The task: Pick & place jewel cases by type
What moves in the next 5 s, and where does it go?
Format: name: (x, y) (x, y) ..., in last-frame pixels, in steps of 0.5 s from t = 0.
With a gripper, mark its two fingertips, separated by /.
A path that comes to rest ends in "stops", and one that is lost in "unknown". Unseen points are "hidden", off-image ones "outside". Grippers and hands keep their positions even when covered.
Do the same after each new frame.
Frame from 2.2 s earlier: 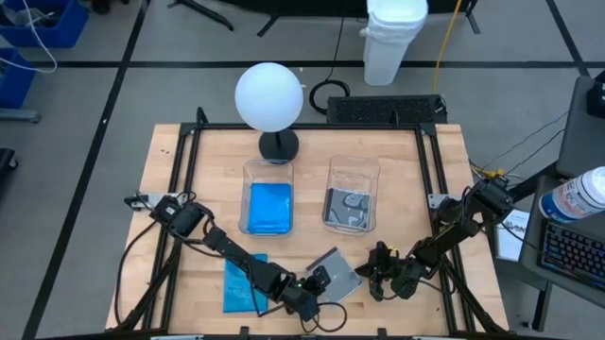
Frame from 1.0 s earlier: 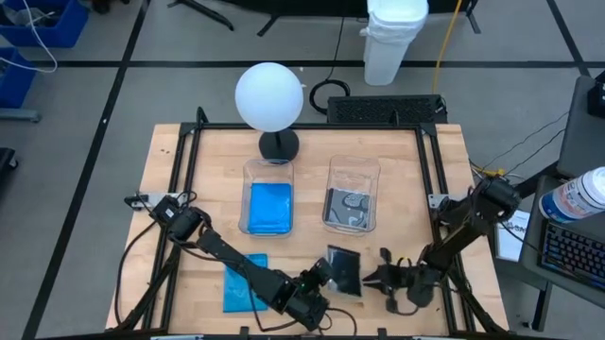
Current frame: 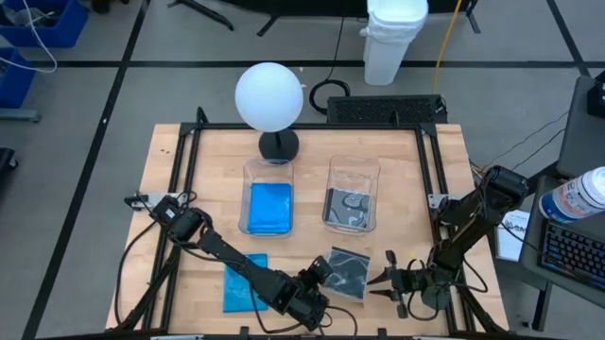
grey anti-static pouch: (347, 274) (344, 269) (343, 263) (342, 257) (339, 266) (342, 268) (338, 264) (335, 263) (335, 268) stops
robot's left gripper: (330, 265)/(329, 266) (329, 264)/(328, 265) (326, 261)/(325, 262) (325, 261)/(324, 262) (322, 271)/(321, 272) (326, 271)/(325, 272) (322, 269)/(321, 270) stops
robot's right gripper: (367, 291)/(366, 284) (367, 292)/(365, 278) (367, 290)/(366, 272) (364, 280)/(366, 264) (368, 287)/(367, 274) (355, 281)/(355, 273) (359, 288)/(358, 282) (356, 281)/(358, 278) (346, 274)/(350, 275) (343, 277)/(346, 275) (345, 277)/(345, 277)

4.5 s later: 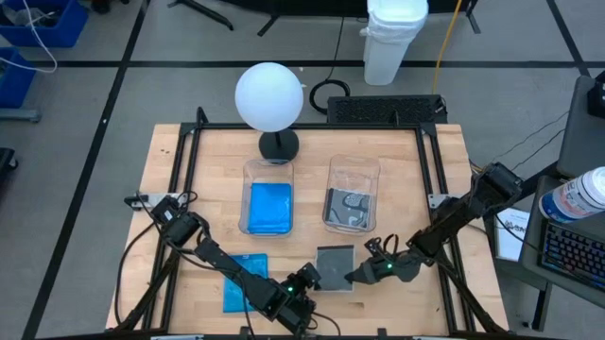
grey anti-static pouch: (335, 269) (335, 269) (334, 271) (335, 278) (334, 292) (341, 261) (351, 219) (355, 186) (353, 193) (349, 203) (352, 215)
clear plastic container: (352, 195) (352, 195) (352, 195) (352, 195) (352, 195) (352, 195) (352, 195) (352, 195) (352, 195) (352, 197) (355, 207)
robot's left gripper: (317, 270)/(316, 271) (319, 272)/(318, 273) (312, 272)/(311, 273) (295, 267)/(291, 271) (288, 278)/(287, 280) (284, 284)/(284, 284) (284, 282)/(283, 284) (276, 264)/(276, 264) (281, 245)/(281, 247) (278, 252)/(278, 253) (273, 261)/(273, 263)
robot's right gripper: (343, 277)/(346, 275) (345, 277)/(345, 277) (345, 277)/(345, 276) (348, 281)/(348, 281) (350, 296)/(350, 295) (355, 277)/(355, 275) (369, 228)/(369, 226) (373, 184)/(373, 182) (367, 181)/(367, 180) (355, 193)/(354, 192) (359, 204)/(359, 202)

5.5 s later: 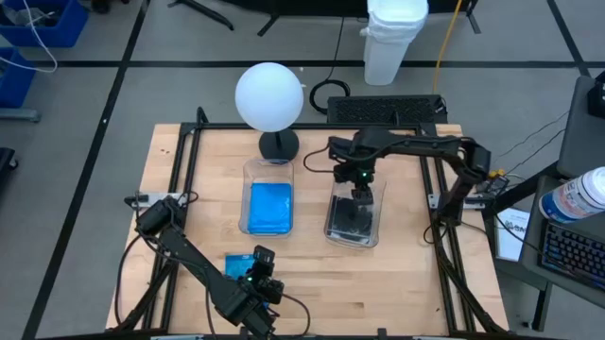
grey anti-static pouch: (351, 218) (351, 218) (351, 218) (351, 218) (351, 218) (351, 218) (351, 218) (351, 218) (352, 230) (361, 245) (363, 247)
clear plastic container: (355, 207) (355, 207) (355, 207) (355, 207) (355, 207) (355, 207) (355, 207) (355, 207) (361, 219) (376, 237) (379, 240)
robot's left gripper: (274, 261)/(273, 262) (269, 261)/(269, 263) (237, 282)/(237, 284) (224, 319)/(223, 321) (219, 298)/(219, 300) (229, 301)/(228, 310) (224, 298)/(223, 314) (219, 292)/(219, 302) (229, 299)/(228, 309) stops
robot's right gripper: (358, 200)/(358, 188) (359, 201)/(358, 192) (330, 263)/(329, 262) (307, 281)/(307, 281) (296, 303)/(296, 303) (288, 287)/(288, 287) (288, 281)/(288, 281) (293, 291)/(293, 291) (289, 286)/(289, 286) (286, 284)/(286, 284) (318, 286)/(318, 286)

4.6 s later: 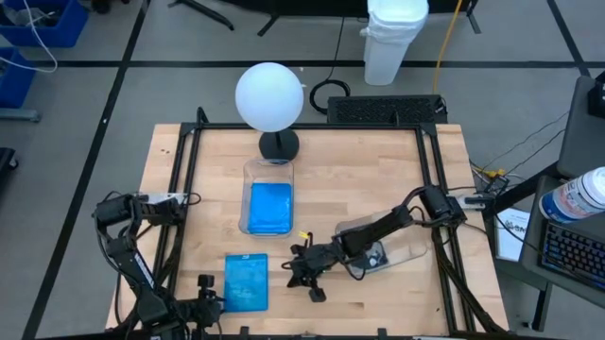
grey anti-static pouch: (363, 247) (363, 247) (364, 247) (365, 247) (366, 247) (367, 246) (369, 246) (370, 247) (366, 242) (361, 234) (355, 227)
clear plastic container: (380, 240) (379, 240) (380, 240) (381, 240) (383, 240) (384, 239) (385, 239) (386, 239) (380, 231) (371, 221) (363, 212)
robot's right gripper: (286, 286)/(286, 286) (334, 284)/(334, 284) (372, 221)/(376, 214) (403, 216)/(410, 210) (411, 224)/(417, 218) (416, 216)/(423, 211) (420, 221)/(427, 217) (421, 227)/(426, 223) (414, 216)/(414, 215) (390, 202)/(390, 202) (374, 178)/(374, 178)

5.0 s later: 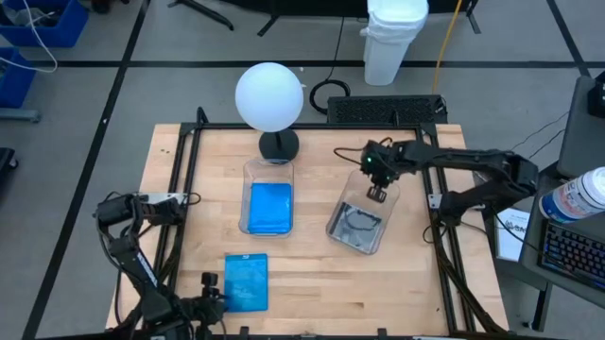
grey anti-static pouch: (355, 227) (357, 222) (359, 217) stops
clear plastic container: (363, 212) (363, 206) (363, 201) stops
robot's left gripper: (231, 298)/(230, 307) (235, 293)/(234, 302) (236, 292)/(235, 302) (236, 294)/(236, 303) (236, 295)/(236, 304) (236, 296)/(236, 305) (231, 299)/(230, 308) (233, 296)/(231, 305) (226, 302)/(224, 311) (221, 304)/(217, 318) (230, 300)/(224, 315)
robot's right gripper: (374, 178)/(374, 178) (361, 169)/(361, 169) (360, 160)/(360, 160) (357, 161)/(357, 159) (355, 158)/(357, 150) (354, 168)/(356, 160) (323, 258)/(323, 258) (304, 310)/(304, 310) (286, 315)/(286, 314) (272, 299)/(271, 295) (281, 287)/(281, 287)

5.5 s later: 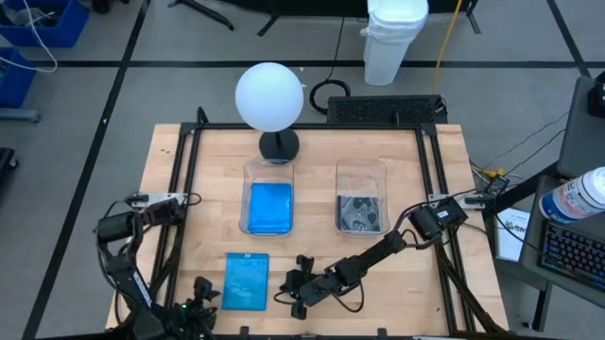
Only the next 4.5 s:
blue pouch: (245, 281) (245, 281) (245, 281) (246, 281) (256, 281) (262, 282) (263, 283) (261, 285) (257, 293) (248, 308)
robot's left gripper: (221, 293)/(217, 307) (216, 300)/(217, 317) (219, 290)/(226, 304) (203, 271)/(214, 282) (229, 275)/(236, 288) (243, 280)/(244, 296) (250, 279)/(246, 293) (260, 277)/(258, 289) (255, 283)/(253, 290) (247, 296)/(247, 298)

